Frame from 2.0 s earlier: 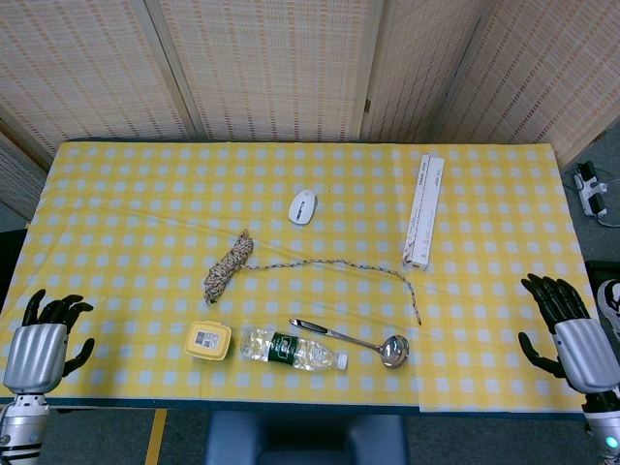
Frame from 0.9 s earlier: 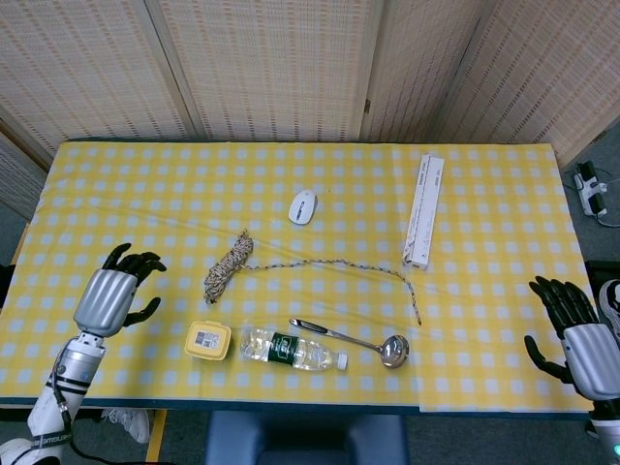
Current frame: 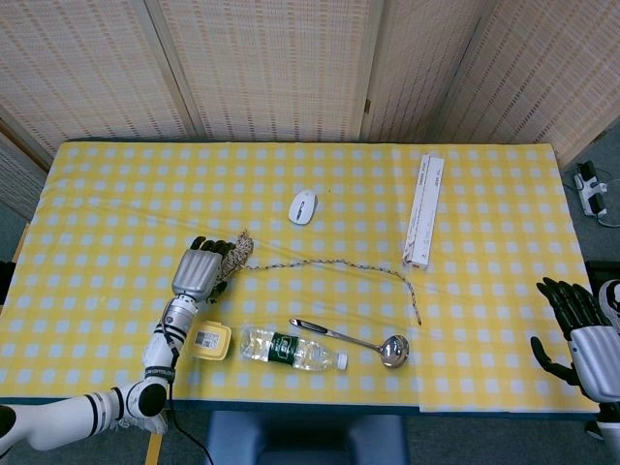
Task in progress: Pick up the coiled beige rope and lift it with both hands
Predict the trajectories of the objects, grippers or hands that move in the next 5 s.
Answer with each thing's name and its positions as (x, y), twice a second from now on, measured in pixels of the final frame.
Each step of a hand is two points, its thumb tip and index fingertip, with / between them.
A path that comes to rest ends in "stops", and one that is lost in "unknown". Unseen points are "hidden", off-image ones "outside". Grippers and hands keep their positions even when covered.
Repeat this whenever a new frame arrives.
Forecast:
coiled beige rope: (260, 267) (260, 267) (259, 267) (258, 267) (257, 266) (259, 269) (255, 276) (240, 277) (229, 278) stops
left robot hand: (226, 283)/(234, 247) (232, 288)/(238, 251) (216, 281)/(219, 251) (213, 279)/(214, 254) (213, 277)/(214, 254) (215, 280)/(218, 257) (210, 288)/(215, 262) (194, 289)/(198, 262) (184, 289)/(187, 262) (184, 291)/(188, 265) (187, 293)/(192, 267)
right robot hand: (534, 338)/(538, 284) (530, 337)/(534, 283) (528, 338)/(532, 284) (528, 338)/(531, 284) (527, 338)/(530, 283) (506, 329)/(504, 280) (453, 309)/(443, 272) (407, 292)/(396, 267) (384, 284)/(375, 264) (373, 283)/(367, 269) (368, 285)/(364, 276)

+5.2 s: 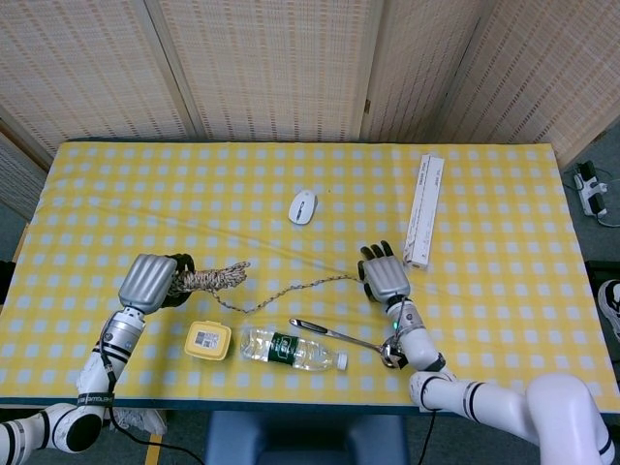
coiled beige rope: (229, 282) (229, 283) (229, 284) (230, 284) (233, 282) (237, 280) (285, 290) (306, 296) (307, 285) (280, 248) (264, 240)
left robot hand: (188, 294)/(193, 267) (189, 294)/(194, 268) (190, 294)/(195, 269) (191, 294)/(195, 269) (196, 293)/(199, 268) (202, 292)/(205, 265) (252, 304)/(261, 276) (284, 313)/(291, 286) (290, 302)/(291, 276) (266, 267)/(261, 243) (249, 260)/(243, 234)
right robot hand: (366, 285)/(362, 277) (361, 285)/(358, 278) (361, 286)/(358, 278) (361, 286)/(358, 278) (360, 284)/(358, 276) (358, 281)/(357, 274) (351, 260)/(351, 252) (327, 255)/(327, 248) (325, 291)/(324, 283) (354, 304)/(354, 298) (374, 283)/(375, 277)

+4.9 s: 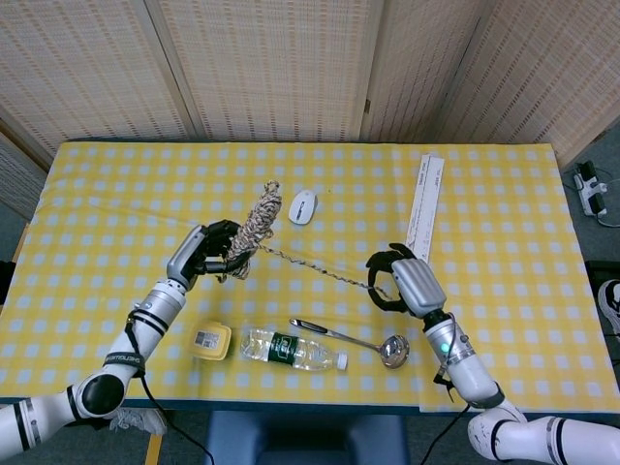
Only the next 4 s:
coiled beige rope: (263, 237) (283, 276) (303, 309) (306, 309) (288, 279) (270, 255) (261, 251) (265, 270) (249, 265)
left robot hand: (248, 256)/(242, 231) (262, 297)/(266, 268) (281, 327)/(291, 296) (291, 325)/(297, 295) (277, 295)/(276, 269) (257, 273)/(254, 248) (244, 272)/(243, 244) (245, 292)/(248, 262) (238, 284)/(239, 254)
right robot hand: (371, 290)/(371, 283) (361, 264)/(362, 257) (328, 261)/(328, 255) (308, 280)/(307, 274) (302, 304)/(301, 297) (312, 300)/(312, 293) (332, 278)/(330, 263) (368, 264)/(363, 212) (434, 278)/(431, 229)

